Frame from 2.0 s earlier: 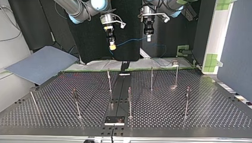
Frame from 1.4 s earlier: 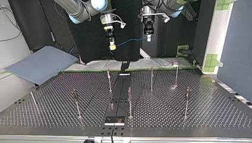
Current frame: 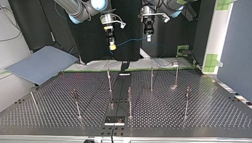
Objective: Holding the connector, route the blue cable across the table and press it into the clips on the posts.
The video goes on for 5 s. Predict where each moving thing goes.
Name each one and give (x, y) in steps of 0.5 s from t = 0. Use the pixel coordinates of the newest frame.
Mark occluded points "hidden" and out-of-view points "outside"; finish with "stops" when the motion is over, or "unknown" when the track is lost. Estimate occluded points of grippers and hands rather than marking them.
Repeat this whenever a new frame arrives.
blue cable: (144, 38) (144, 38) (144, 38) (144, 38) (144, 38) (144, 38) (145, 37) (146, 37) (147, 38) (151, 43) (154, 47)
robot's left gripper: (149, 41) (149, 41) (149, 41) (149, 41) (149, 41) (149, 41) (150, 40) (151, 37) (151, 39) (155, 46) (164, 49)
robot's right gripper: (113, 47) (113, 47) (113, 47) (113, 47) (113, 47) (113, 47) (114, 47) (117, 42) (119, 44) (125, 53) (127, 59)

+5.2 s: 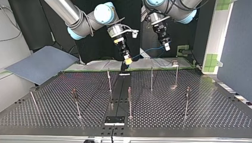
blue cable: (156, 49) (161, 51) (164, 57) (168, 63) (173, 69) (177, 74) (180, 79) (181, 82) (182, 86) (183, 92) (183, 92)
robot's left gripper: (168, 49) (175, 52) (182, 60) (189, 69) (191, 77) (197, 80) (201, 85) (203, 89) (203, 94) (206, 101) (203, 99)
robot's right gripper: (129, 61) (135, 64) (138, 70) (143, 73) (148, 80) (148, 82) (153, 85) (155, 89) (153, 91) (150, 92) (148, 94)

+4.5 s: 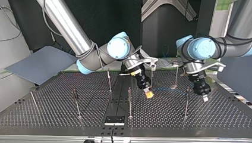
robot's left gripper: (206, 101) (203, 99) (203, 94) (197, 88) (192, 79) (195, 76) (191, 77) (181, 84) (176, 88) (178, 93) (176, 100)
robot's right gripper: (150, 92) (148, 94) (147, 94) (145, 93) (146, 93) (145, 92) (144, 93) stops

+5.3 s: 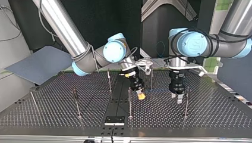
blue cable: (179, 90) (178, 87) (176, 80) (171, 71) (169, 68) (168, 67) (168, 67) (168, 68) (167, 71) stops
robot's left gripper: (177, 100) (180, 97) (177, 87) (170, 75) (165, 71) (164, 69) (162, 70) (162, 73) (164, 79) stops
robot's right gripper: (142, 94) (142, 94) (141, 89) (137, 80) (133, 74) (132, 71) (133, 69) (130, 72) (128, 74) (125, 76) (123, 77)

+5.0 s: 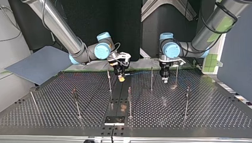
robot's left gripper: (165, 81) (164, 76) (161, 69) (152, 67) (143, 69) (144, 71) (142, 74) (142, 73) (142, 70) stops

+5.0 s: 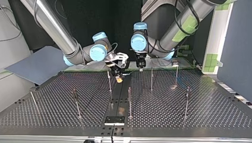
blue cable: (163, 69) (160, 70) (158, 70) (156, 71) (153, 73) (152, 77) (152, 79) (151, 78) (150, 79) (150, 81) (149, 85)
robot's left gripper: (141, 71) (143, 75) (144, 79) (145, 85) (143, 90) (143, 95) (144, 98) (142, 93) (143, 95) (143, 100) (145, 105)
robot's right gripper: (120, 78) (117, 80) (112, 78) (106, 79) (106, 79) (105, 84) (105, 86) (105, 86) (105, 88) (101, 91) (96, 94)

